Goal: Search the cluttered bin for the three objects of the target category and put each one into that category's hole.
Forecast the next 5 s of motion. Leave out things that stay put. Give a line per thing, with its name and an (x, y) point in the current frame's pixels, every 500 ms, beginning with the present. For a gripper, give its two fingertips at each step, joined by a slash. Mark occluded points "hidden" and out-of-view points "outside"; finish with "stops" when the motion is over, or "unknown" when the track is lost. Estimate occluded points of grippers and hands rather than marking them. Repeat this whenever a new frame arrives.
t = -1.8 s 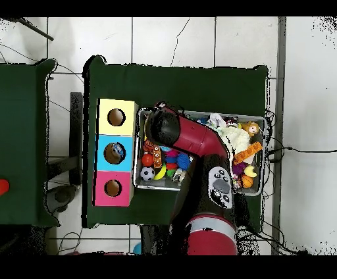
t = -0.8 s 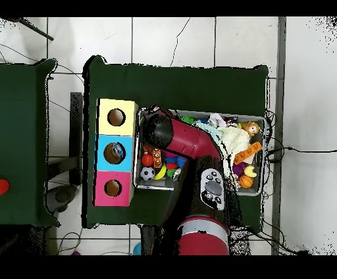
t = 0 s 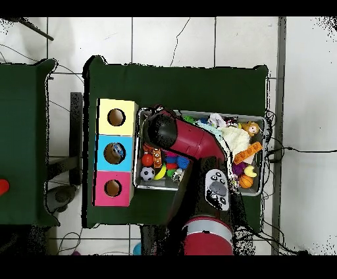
gripper: (172, 111)/(172, 111) (172, 112)/(172, 112) (171, 112)/(172, 112) (167, 110)/(176, 114) (167, 110)/(176, 114) (167, 109)/(176, 114) (168, 109)/(178, 113) (168, 113)/(177, 118) stops

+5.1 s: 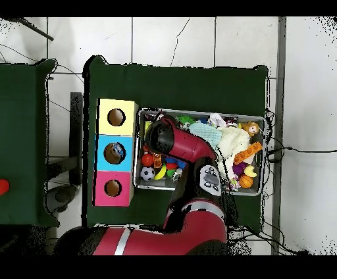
small blue plush toy: hidden hidden hidden hidden hidden (168, 123) (167, 116) (166, 113) (165, 113) (165, 122) (161, 131)
gripper: (169, 115)/(178, 119) (169, 115)/(178, 119) (169, 116)/(178, 120) (174, 117)/(174, 117) (174, 117)/(174, 117) (170, 117)/(170, 117) (168, 112)/(168, 112) (168, 108)/(168, 108) (168, 109)/(168, 109) (167, 119)/(167, 119) (163, 129)/(163, 129)

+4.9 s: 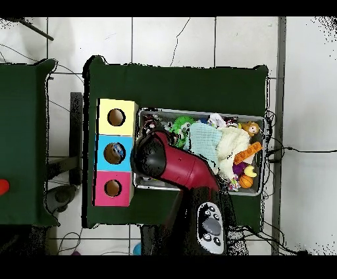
small blue plush toy: (163, 129) (154, 138) (141, 145) (136, 147) (135, 148) (134, 151) (131, 157) (129, 161) (125, 162) (122, 162) (122, 163)
gripper: (166, 125)/(166, 125) (155, 134)/(155, 134) (142, 143)/(142, 143) (139, 145)/(139, 145) (138, 146)/(138, 146) (137, 148)/(137, 148) (133, 155)/(133, 155) (131, 161)/(131, 161) (127, 160)/(127, 160) (122, 162)/(122, 162) (122, 162)/(122, 162)

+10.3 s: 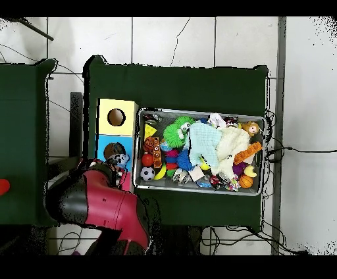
small blue plush toy: (118, 160) (121, 162) (121, 162) (112, 152) stops
gripper: (118, 160)/(118, 160) (122, 160)/(122, 160) (122, 160)/(122, 160) (117, 160)/(117, 160) (117, 159)/(117, 159) (116, 158)/(116, 158) (116, 158)/(116, 158) (115, 156)/(115, 156) (111, 159)/(111, 159) stops

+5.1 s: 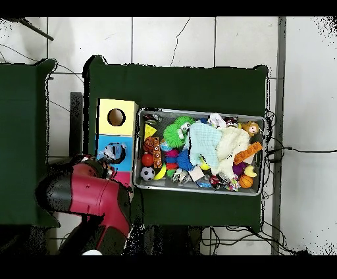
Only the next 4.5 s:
gripper: (111, 159)/(111, 159) (112, 159)/(112, 159) (113, 158)/(113, 158) (113, 155)/(113, 155) (114, 151)/(114, 151) (117, 148)/(117, 148) (118, 149)/(118, 149) (118, 148)/(118, 148) (118, 147)/(118, 147) (117, 144)/(117, 144)

